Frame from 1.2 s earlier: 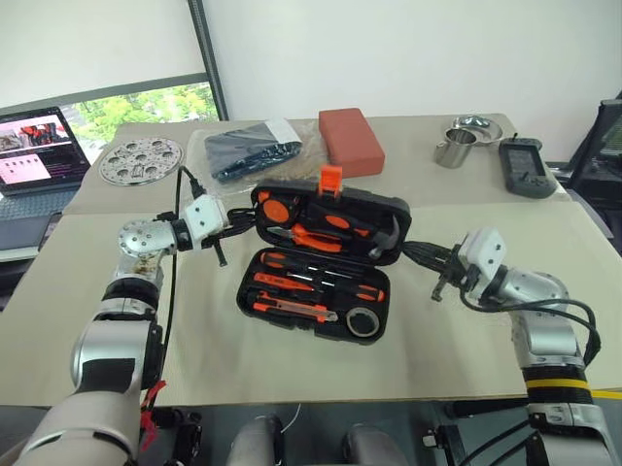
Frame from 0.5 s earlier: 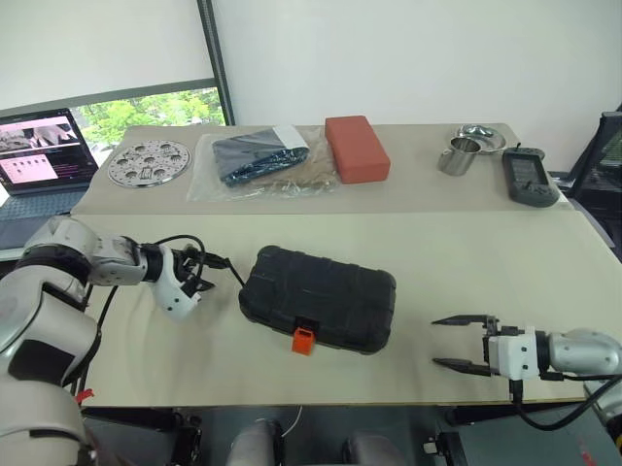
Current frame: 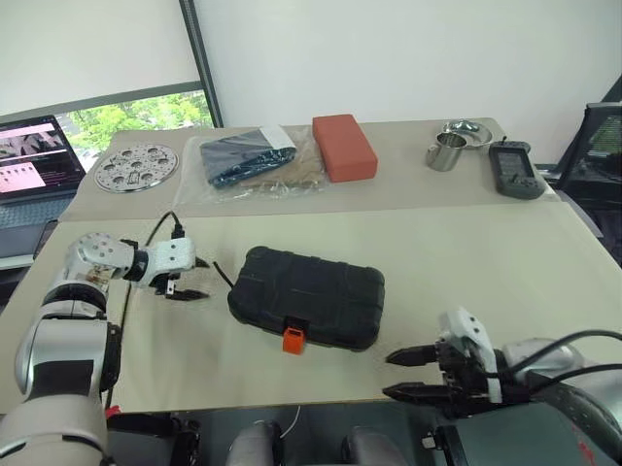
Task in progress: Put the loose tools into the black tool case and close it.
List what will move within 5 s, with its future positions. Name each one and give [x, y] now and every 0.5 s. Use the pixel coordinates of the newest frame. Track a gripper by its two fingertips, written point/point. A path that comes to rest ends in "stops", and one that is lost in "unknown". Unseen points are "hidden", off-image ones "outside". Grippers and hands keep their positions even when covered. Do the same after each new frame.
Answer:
black tool case with orange latch: [307, 298] [315, 278] [325, 252] stops
left gripper: [209, 296]/[210, 266] [244, 311]/[249, 290] [273, 311]/[278, 294] [314, 262]/[317, 245] [316, 272]/[315, 254] stops
right gripper: [382, 391]/[385, 359] [354, 318]/[356, 315] [378, 264]/[382, 261] [347, 302]/[364, 287] [336, 290]/[356, 279] [343, 288]/[358, 278] [346, 286]/[361, 277] [345, 280]/[368, 267] [353, 286]/[361, 282] [352, 287]/[356, 284] [346, 283]/[350, 281]

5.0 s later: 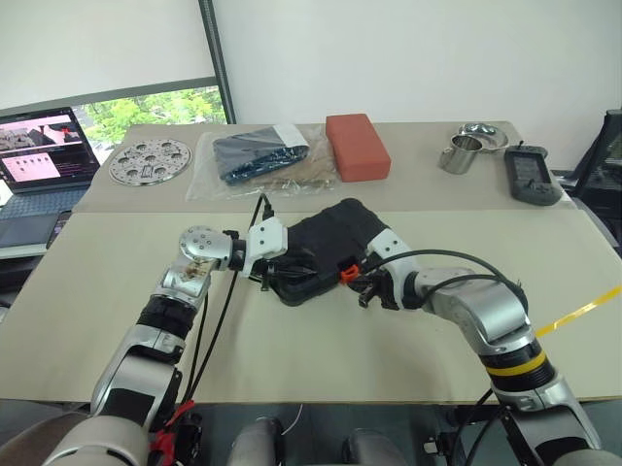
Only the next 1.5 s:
left gripper: [317, 273]/[314, 255] [299, 272]/[292, 253] [280, 272]/[271, 251] [266, 282]/[246, 254]
right gripper: [346, 283]/[350, 281] [365, 277]/[369, 274] [383, 270]/[387, 267] [393, 268]/[399, 262]

